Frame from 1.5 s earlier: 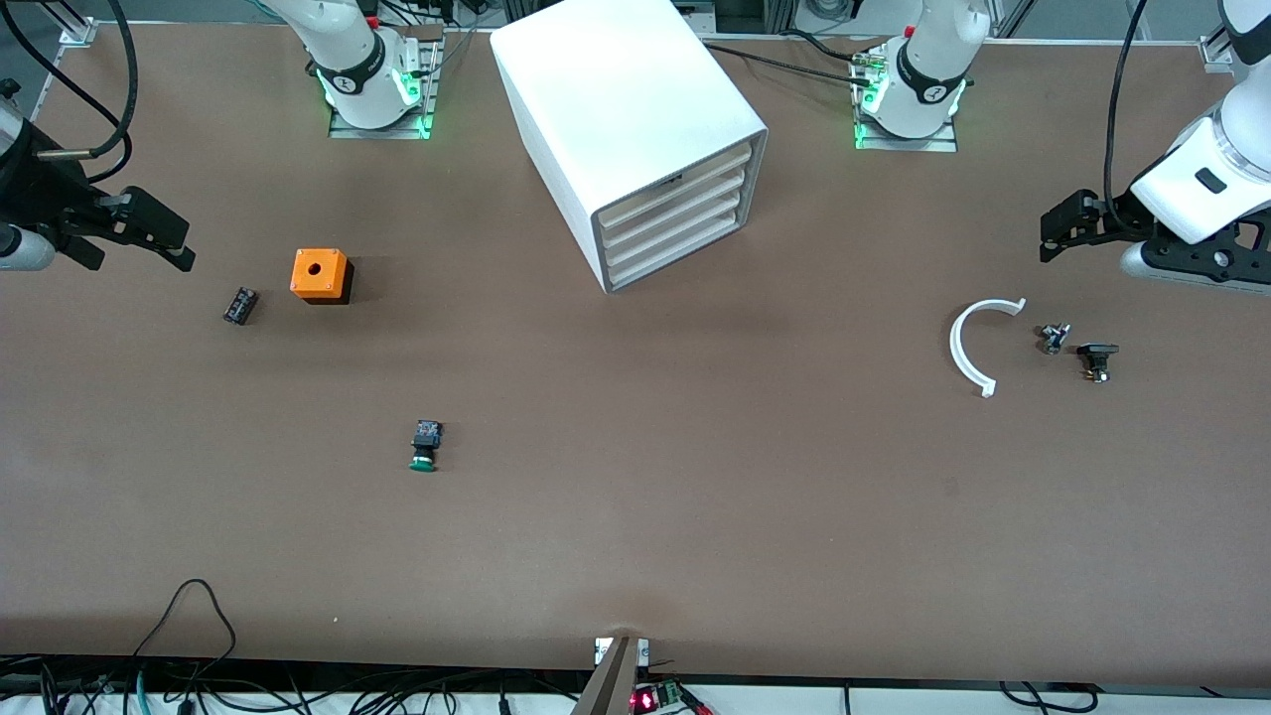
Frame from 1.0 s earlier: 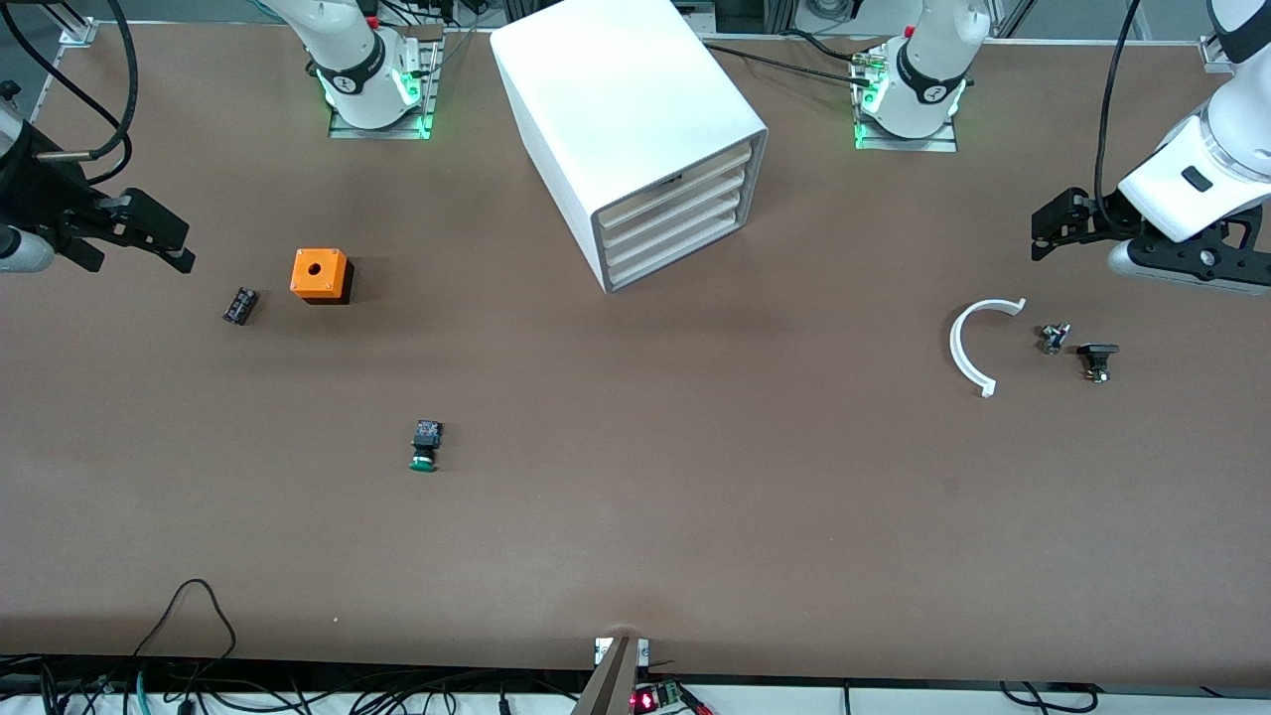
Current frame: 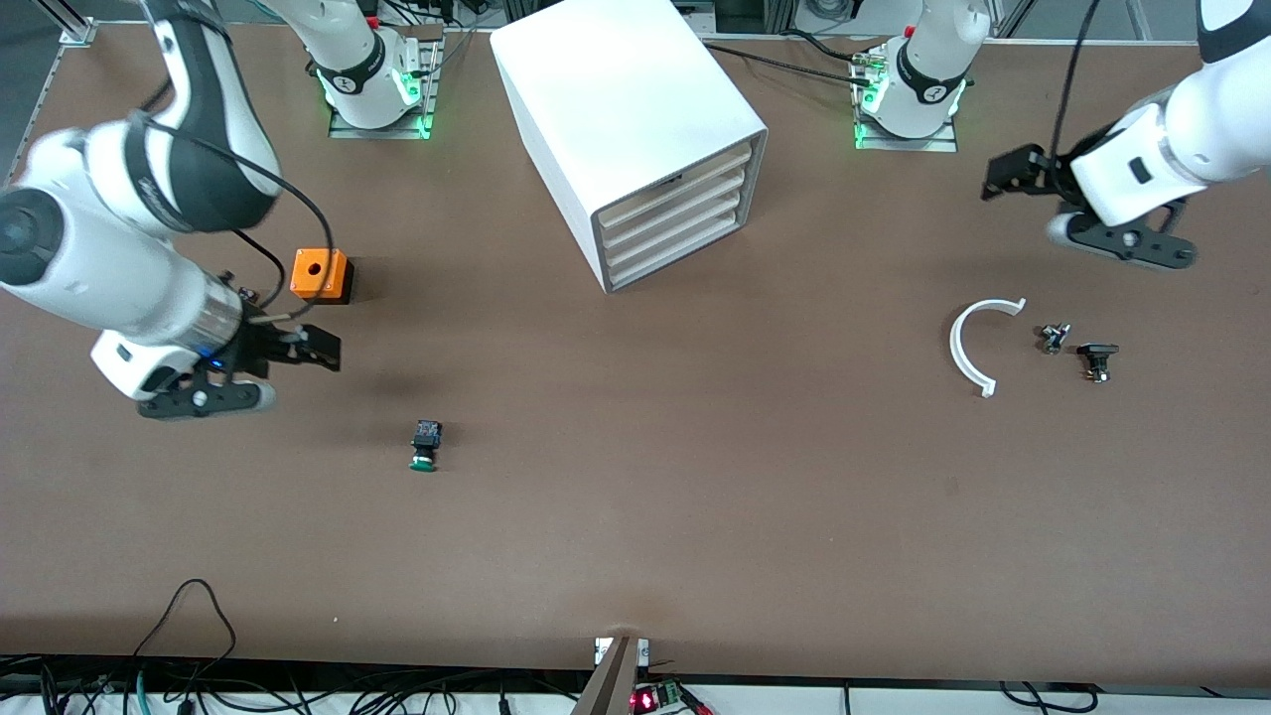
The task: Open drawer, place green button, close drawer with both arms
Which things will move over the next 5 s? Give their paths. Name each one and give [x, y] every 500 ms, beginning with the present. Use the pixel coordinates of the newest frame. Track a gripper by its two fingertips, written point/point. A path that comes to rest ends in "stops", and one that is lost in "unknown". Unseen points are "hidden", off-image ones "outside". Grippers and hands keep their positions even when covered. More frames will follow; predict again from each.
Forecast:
green push button: [427, 445] [427, 445] [427, 445] [427, 445] [427, 445] [429, 447] [418, 445] [407, 443] [440, 411] [487, 378] [567, 343]
white cabinet drawer: [647, 197] [647, 197] [647, 197] [647, 197] [647, 197] [647, 197] [647, 197] [647, 197] [654, 205] [671, 229] [686, 250]
robot's left gripper: [982, 191]/[1050, 209] [893, 187]/[939, 214] [819, 243]/[841, 277] [767, 251]/[775, 281] [732, 247]/[734, 265] [714, 227]/[716, 242] [706, 210]/[707, 221] [701, 207]/[701, 213] [703, 214]/[704, 218] [731, 256]/[732, 260] [751, 289]/[752, 293]
robot's right gripper: [269, 373]/[335, 367] [328, 408]/[385, 402] [385, 427]/[437, 419] [406, 427]/[456, 420] [411, 428]/[448, 424] [419, 429]/[441, 426] [416, 429]/[438, 427] [402, 417]/[425, 421] [435, 377]/[457, 391] [497, 351]/[517, 370] [586, 306]/[604, 326]

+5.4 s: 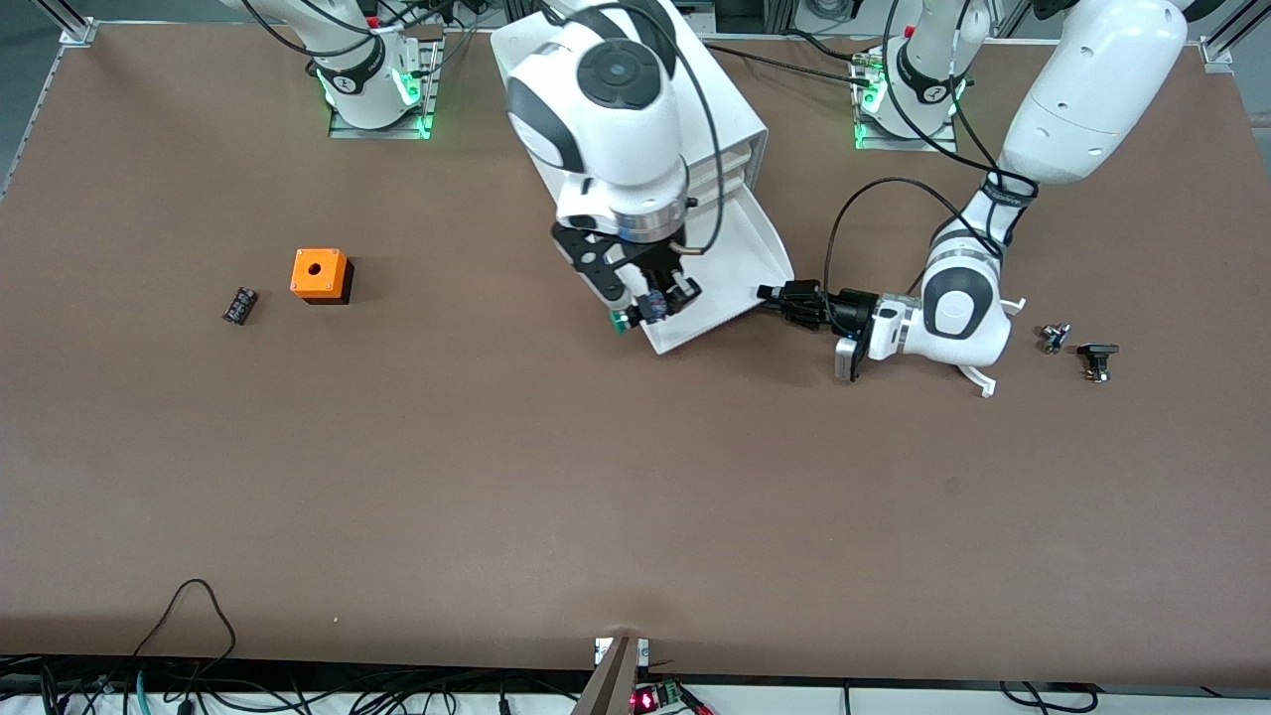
green push button: [639, 312] [677, 303] [696, 309] [699, 313] hidden [699, 314] [699, 314] [699, 314] [699, 314] [699, 314] [679, 285]
white cabinet drawer: [693, 260] [693, 260] [693, 260] [693, 260] [693, 260] [693, 260] [693, 260] [693, 260] [693, 260] [693, 260] [673, 233]
robot's left gripper: [757, 293]/[759, 301] [799, 291]/[804, 311] [857, 289]/[882, 304] [896, 297]/[938, 306] [948, 306]/[1014, 320] [953, 346]/[1022, 351] [870, 376]/[933, 364] [771, 385]/[824, 367] [730, 367]/[778, 349] [708, 337]/[756, 322] [685, 310]/[733, 296]
robot's right gripper: [656, 291]/[673, 310] [696, 286]/[711, 304] [708, 294]/[722, 310] [707, 293]/[729, 319] [670, 314]/[708, 353] [563, 370]/[619, 395] [379, 419]/[440, 422] [231, 402]/[295, 399] [143, 326]/[216, 323] [82, 293]/[165, 290] [92, 296]/[174, 293]

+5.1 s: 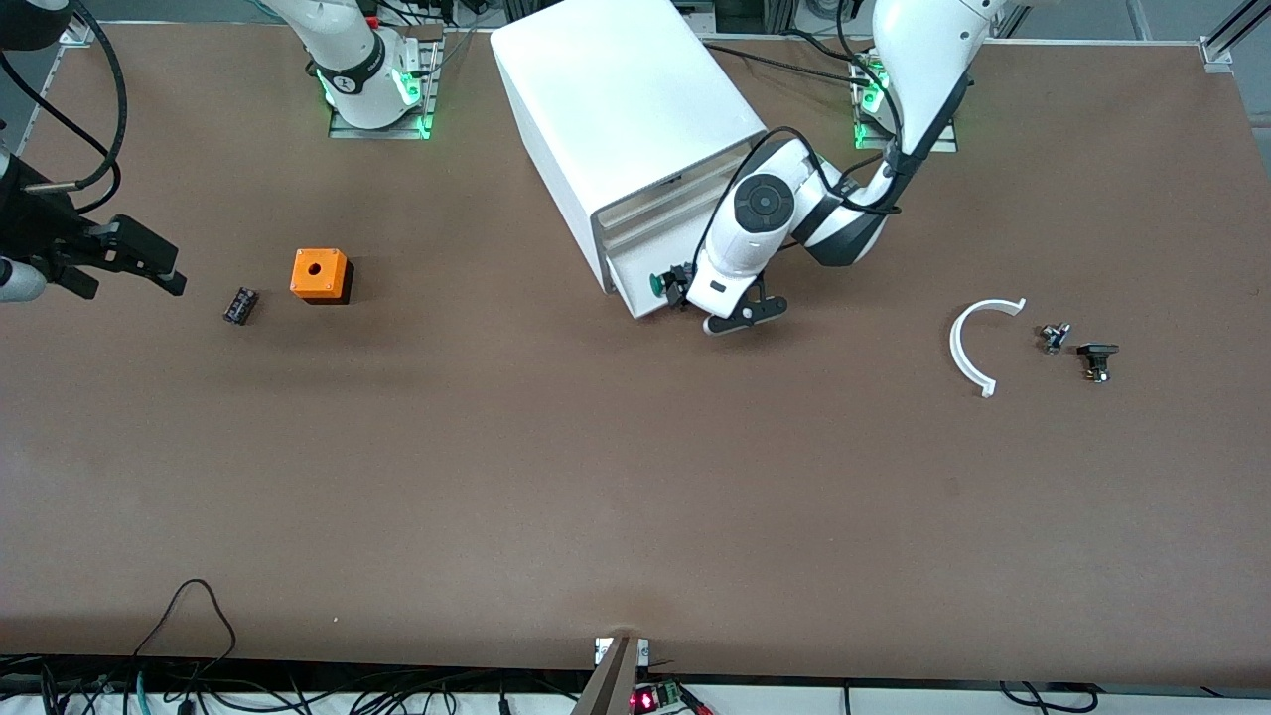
green push button: [675, 280] [664, 257] [654, 239] stops
white cabinet drawer: [669, 228] [658, 210] [649, 199] stops
robot's left gripper: [681, 304]/[729, 290] [668, 283]/[715, 270] [656, 261]/[704, 248] [655, 257]/[702, 245] [654, 255]/[701, 243] [655, 257]/[703, 244] [689, 275]/[741, 259] [748, 294]/[805, 277] [837, 291]/[902, 287] [940, 289]/[1012, 298] [1054, 262]/[1131, 272]

